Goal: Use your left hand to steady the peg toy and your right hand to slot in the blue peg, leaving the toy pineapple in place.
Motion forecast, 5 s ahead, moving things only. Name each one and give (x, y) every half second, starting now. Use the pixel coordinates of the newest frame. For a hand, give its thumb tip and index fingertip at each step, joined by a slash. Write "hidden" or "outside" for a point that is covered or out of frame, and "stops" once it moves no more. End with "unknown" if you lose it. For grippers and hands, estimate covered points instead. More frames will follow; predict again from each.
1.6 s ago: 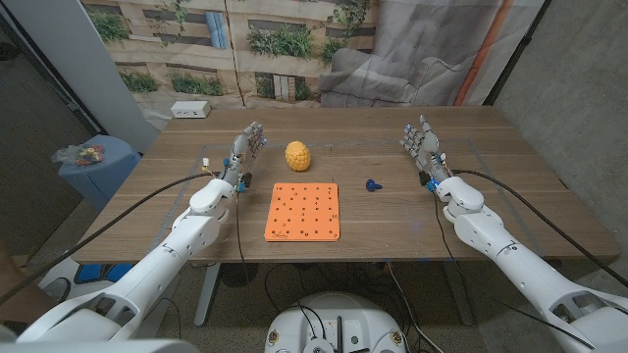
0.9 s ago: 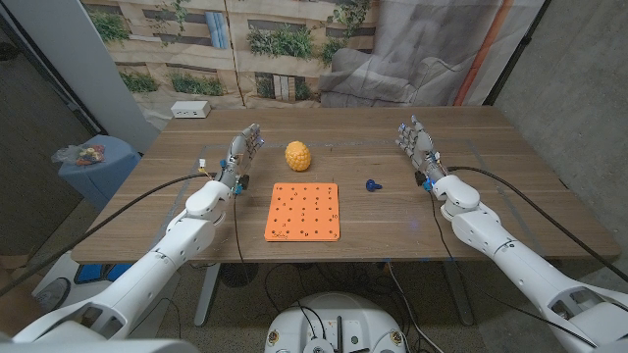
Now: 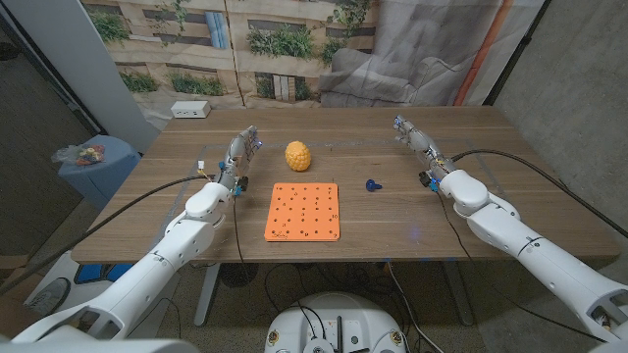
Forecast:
right robot hand: (399, 123)/(399, 115) (393, 127)/(396, 116) (386, 132)/(392, 118) (381, 141)/(385, 123) (381, 154)/(379, 132) (379, 166)/(378, 141) (379, 174)/(378, 150) (378, 181)/(375, 157) (375, 187)/(372, 164) (374, 191)/(370, 169) (372, 193)/(368, 172)

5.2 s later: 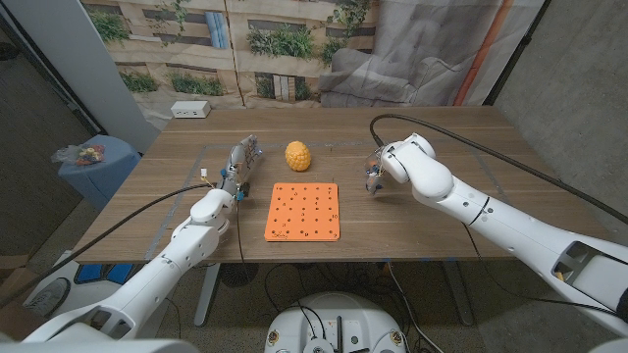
blue peg: (373, 185) (373, 185) (373, 185) (373, 185) (373, 185) (373, 185) (373, 185) (373, 184) (370, 180) (368, 174) (365, 168)
right robot hand: (372, 194)/(368, 174) (372, 194)/(368, 175) (371, 193)/(369, 177) (371, 192)/(370, 178) (370, 192)/(370, 179) (371, 191)/(370, 180) (371, 191)/(370, 180) (371, 190)/(370, 179) (369, 185)/(368, 175) (368, 178)/(367, 167) (366, 171)/(364, 161)

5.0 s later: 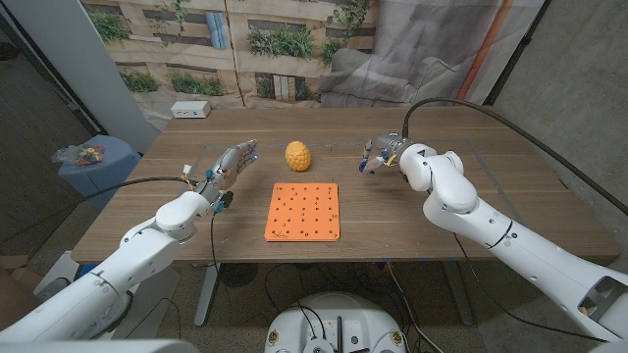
blue peg: (365, 168) (362, 163) (360, 160) (357, 157) (354, 157) (349, 158) (344, 161) (338, 165) (334, 170) (331, 175) (329, 179)
left robot hand: (244, 150)/(255, 140) (253, 156)/(262, 145) (262, 167)/(267, 155) (270, 180)/(272, 165) (273, 198)/(279, 179) (277, 217)/(285, 197) (278, 230)/(286, 211) (277, 236)/(285, 216) (276, 238)/(285, 218) (277, 236)/(286, 217) (278, 233)/(286, 216)
right robot hand: (366, 171)/(364, 161) (362, 166)/(362, 156) (359, 164)/(360, 153) (355, 162)/(358, 151) (351, 162)/(355, 151) (346, 162)/(350, 152) (340, 165)/(345, 155) (335, 169)/(341, 158) (330, 174)/(336, 163) (327, 178)/(333, 169) (325, 183)/(330, 174)

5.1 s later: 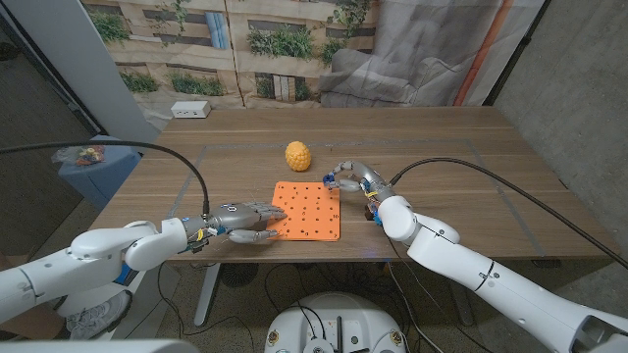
blue peg: (329, 180) (325, 183) (322, 184) (319, 187) stops
right robot hand: (325, 184)/(330, 175) (321, 187)/(326, 177) (318, 189)/(323, 178) (315, 191)/(320, 181) stops

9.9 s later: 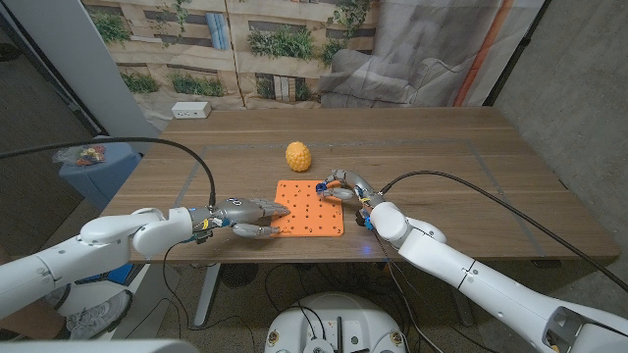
right robot hand: (318, 193)/(323, 183) (319, 193)/(324, 182) (319, 192)/(323, 181) (319, 190)/(322, 179) (318, 191)/(321, 177) (317, 191)/(320, 174) (316, 191)/(319, 172) (316, 192)/(319, 171) (317, 192)/(319, 171) (318, 187)/(320, 165) (319, 181)/(321, 159)

